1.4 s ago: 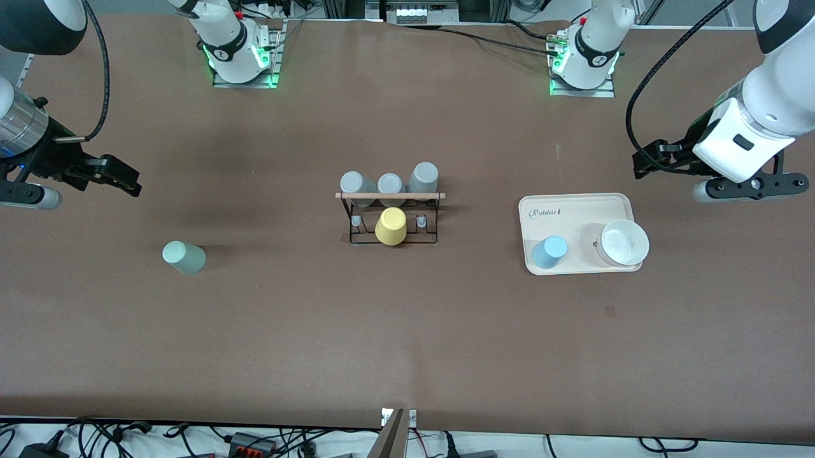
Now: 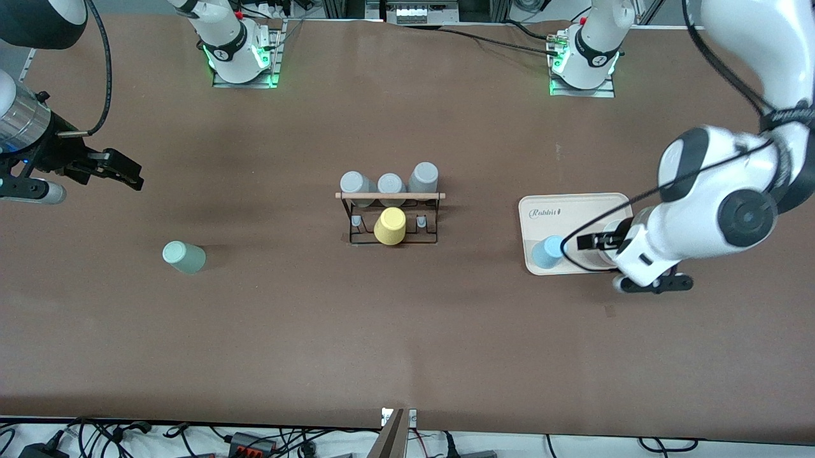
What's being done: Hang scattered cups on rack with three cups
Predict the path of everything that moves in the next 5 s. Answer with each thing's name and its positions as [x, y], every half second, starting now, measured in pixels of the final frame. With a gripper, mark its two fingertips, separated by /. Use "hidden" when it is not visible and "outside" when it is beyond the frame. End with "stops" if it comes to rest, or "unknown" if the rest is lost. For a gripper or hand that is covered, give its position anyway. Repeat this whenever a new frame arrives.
light blue cup: [549, 252] [549, 252] [549, 252] [547, 254] [546, 257] [537, 257] [480, 242] [434, 232] [429, 232] [424, 228] [423, 227]
pale green cup: [183, 257] [183, 257] [183, 257] [183, 257] [183, 257] [183, 257] [184, 258] [186, 258] [188, 257] [200, 251] [236, 244]
robot's left gripper: [581, 245]/[622, 243] [544, 254]/[579, 254] [540, 252]/[573, 251] [534, 250]/[567, 250] [540, 252]/[563, 252] [542, 253]/[568, 254] [471, 236]/[497, 231] [427, 231]/[452, 224] [423, 228]/[448, 222] [418, 225]/[443, 220] [415, 226]/[440, 221]
robot's right gripper: [89, 180]/[138, 186] [89, 180]/[138, 185] [89, 180]/[138, 185] [99, 188]/[147, 194] [123, 223]/[164, 226] [141, 252]/[177, 252] [155, 254]/[189, 253] [164, 254]/[189, 253] [168, 256]/[191, 253] [177, 249]/[203, 247] [203, 242]/[230, 242]

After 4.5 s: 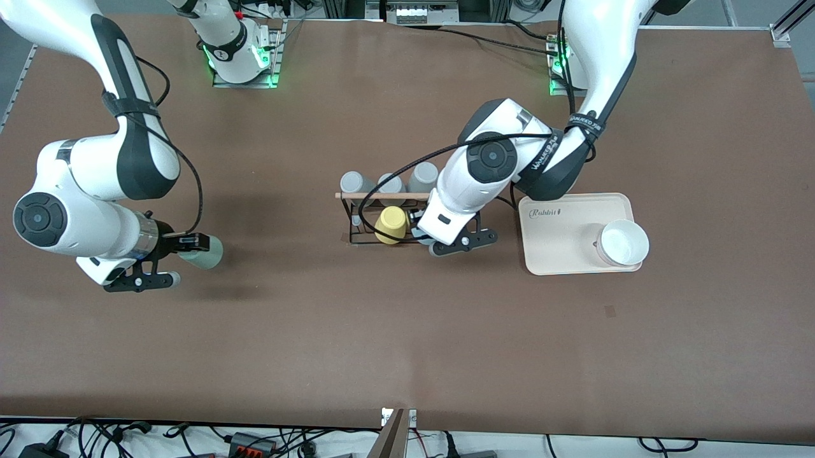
pale green cup: [201, 251] [238, 244] [274, 236] [323, 232] [350, 226] [358, 227] stops
robot's left gripper: [417, 225]/[443, 219] [415, 226]/[440, 221] [430, 243]/[463, 234] [509, 262]/[546, 246] [607, 206]/[655, 198] [620, 196]/[667, 189] [619, 187]/[667, 179] [628, 178]/[677, 174] [631, 178]/[680, 175] [636, 176]/[684, 173] [642, 177]/[691, 174]
robot's right gripper: [178, 249]/[204, 247] [205, 242]/[231, 242] [250, 232]/[277, 233] [304, 222]/[330, 226] [332, 213]/[358, 219] [342, 216]/[367, 222] [343, 220]/[368, 225] [326, 225]/[365, 233] [204, 239]/[248, 252] [139, 222]/[184, 230] [107, 196]/[151, 201]

